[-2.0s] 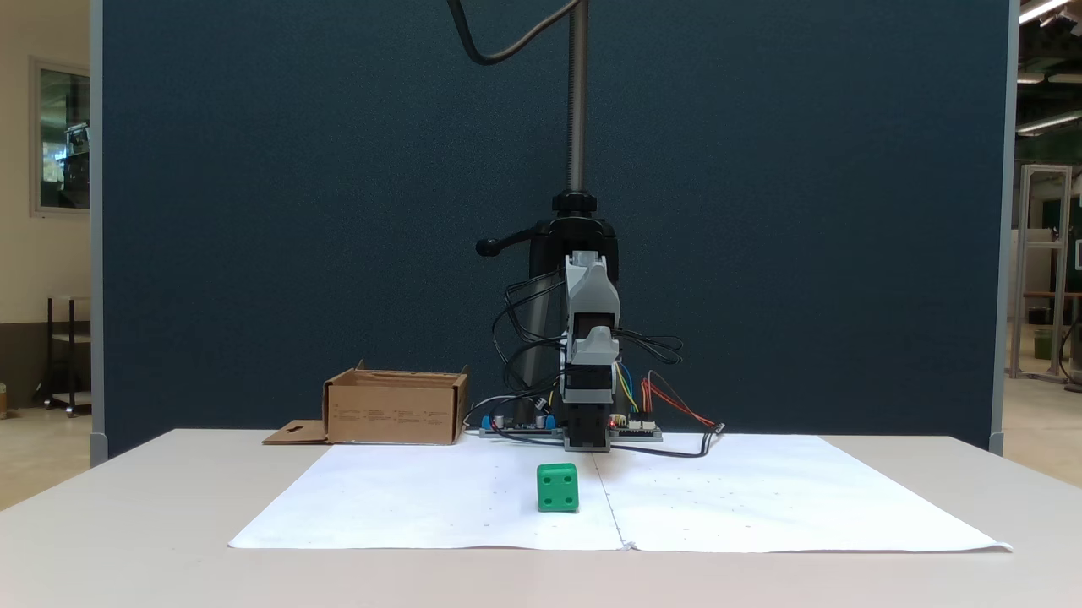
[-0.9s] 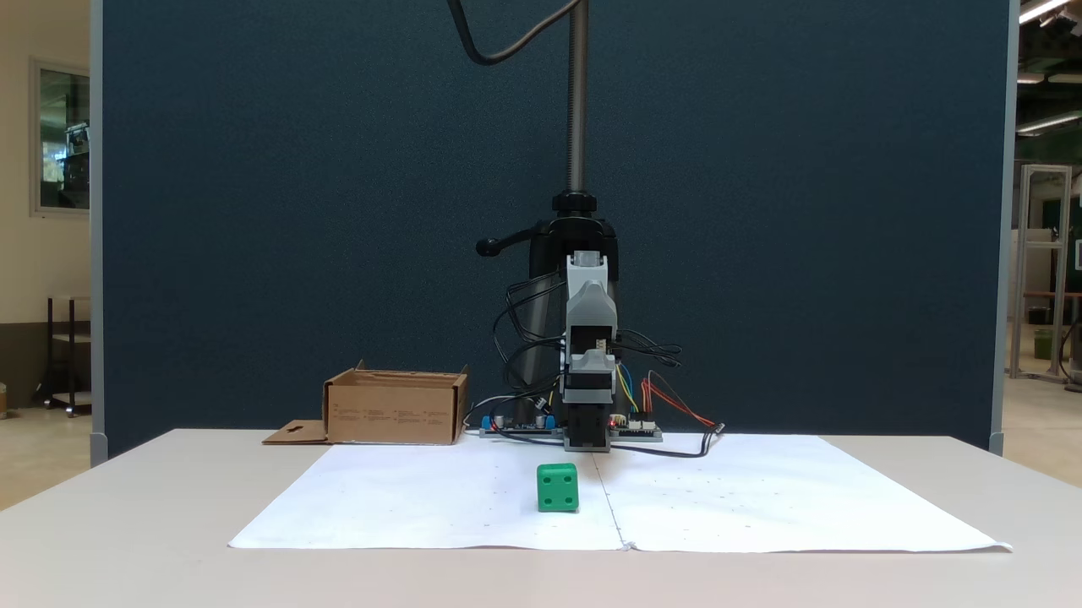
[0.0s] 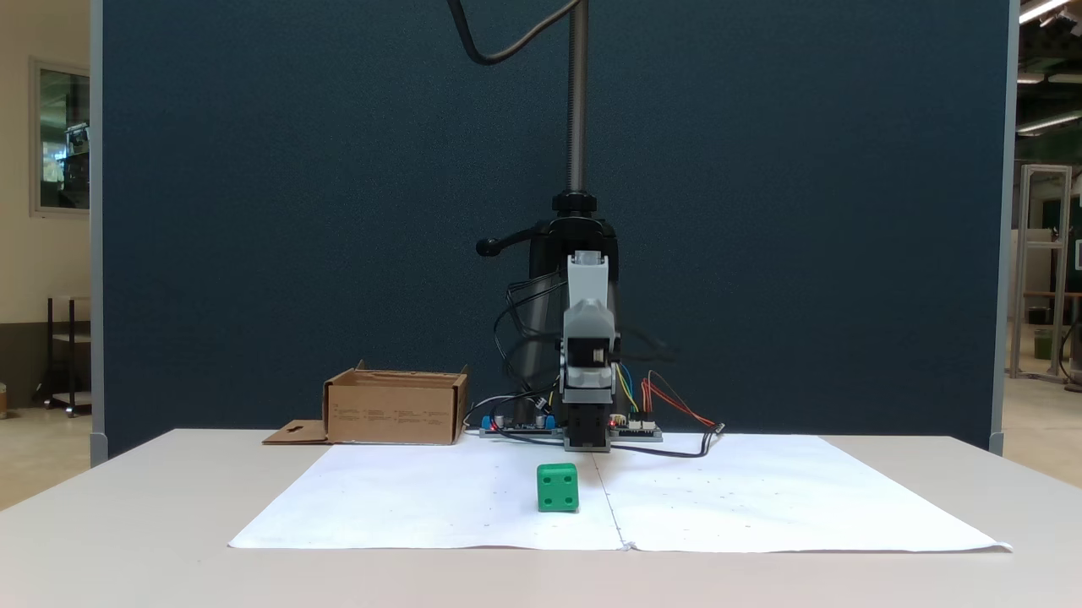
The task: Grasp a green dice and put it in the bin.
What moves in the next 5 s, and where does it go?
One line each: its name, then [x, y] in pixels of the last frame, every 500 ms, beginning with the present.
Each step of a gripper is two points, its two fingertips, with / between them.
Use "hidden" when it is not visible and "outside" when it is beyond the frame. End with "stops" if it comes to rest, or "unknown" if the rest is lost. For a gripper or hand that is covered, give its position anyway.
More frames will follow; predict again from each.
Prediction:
gripper: [597, 257]/[599, 307] [604, 246]/[605, 304] [614, 226]/[612, 285] [633, 342]/[621, 363] [591, 347]/[592, 367] [569, 353]/[573, 373] [564, 383]/[566, 397] [570, 398]/[565, 408] [558, 415]/[555, 422] [537, 417]/[547, 424] [539, 421]/[549, 428]

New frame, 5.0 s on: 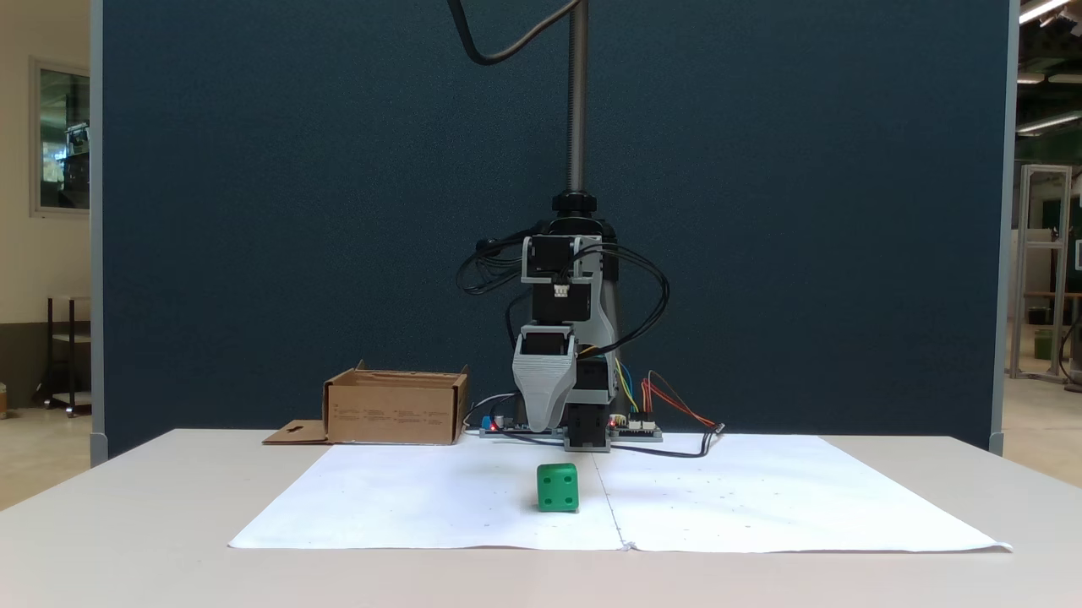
gripper: [539, 421]/[549, 428] [540, 423]/[548, 430] [546, 423]/[548, 430] [553, 438]/[553, 439] [551, 460]/[552, 461] [549, 475]/[550, 477] [558, 485]/[557, 484] [568, 492]/[565, 490] [569, 501]/[565, 499] [569, 516]/[566, 511] [562, 514]/[560, 513]

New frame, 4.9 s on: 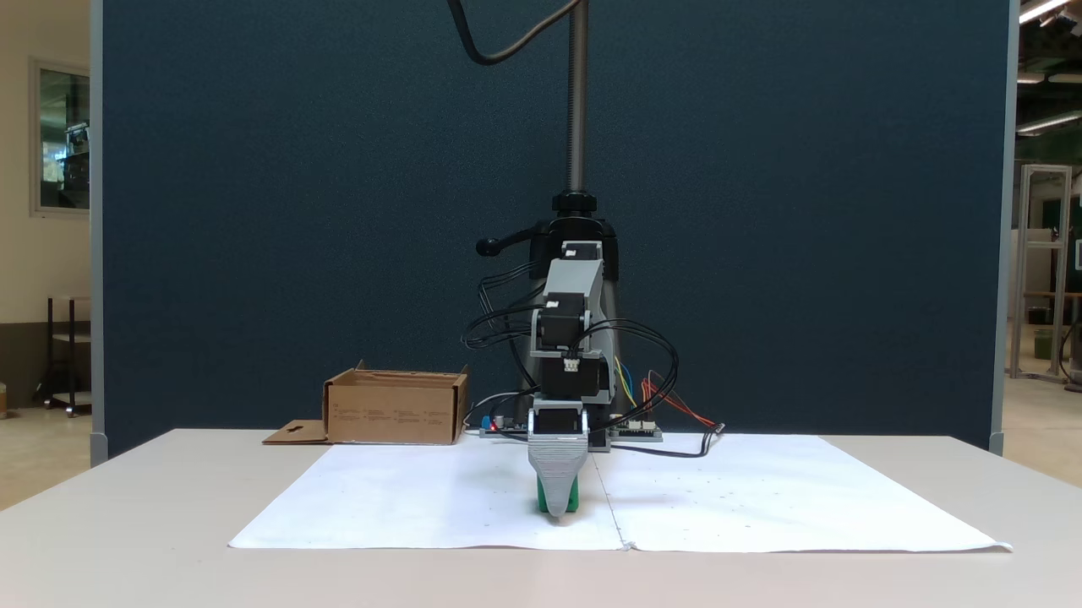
green dice: [558, 488] [558, 488] [558, 487] [558, 485] [522, 450] [462, 391] [403, 332] [379, 323] [381, 342] [386, 351] hidden
gripper: [562, 513]/[560, 512] [561, 514]/[560, 513] [556, 518]/[557, 518] [560, 522]/[560, 522] [579, 423]/[578, 432] [470, 299]/[480, 322] [315, 277]/[334, 297] [331, 290]/[348, 306] [333, 323]/[352, 336] [321, 318]/[360, 340] [299, 246]/[338, 285]

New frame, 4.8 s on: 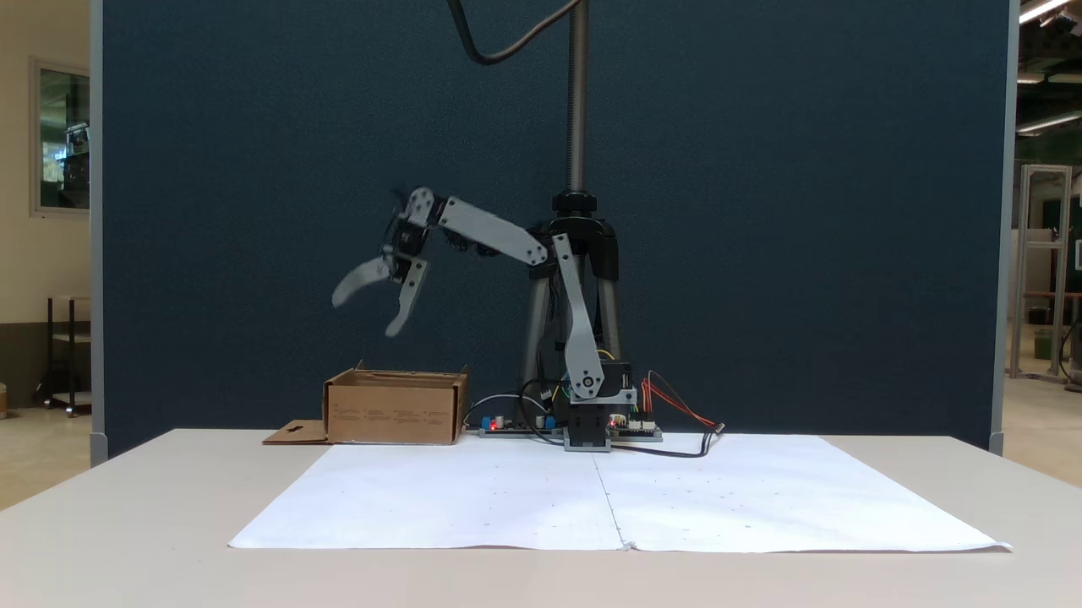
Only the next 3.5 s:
gripper: [304, 280]/[343, 310] [365, 173]/[393, 231] [540, 172]/[549, 237] [596, 165]/[597, 233] [615, 221]/[606, 285] [611, 304]/[603, 363] [608, 279]/[601, 335] [609, 247]/[604, 295]

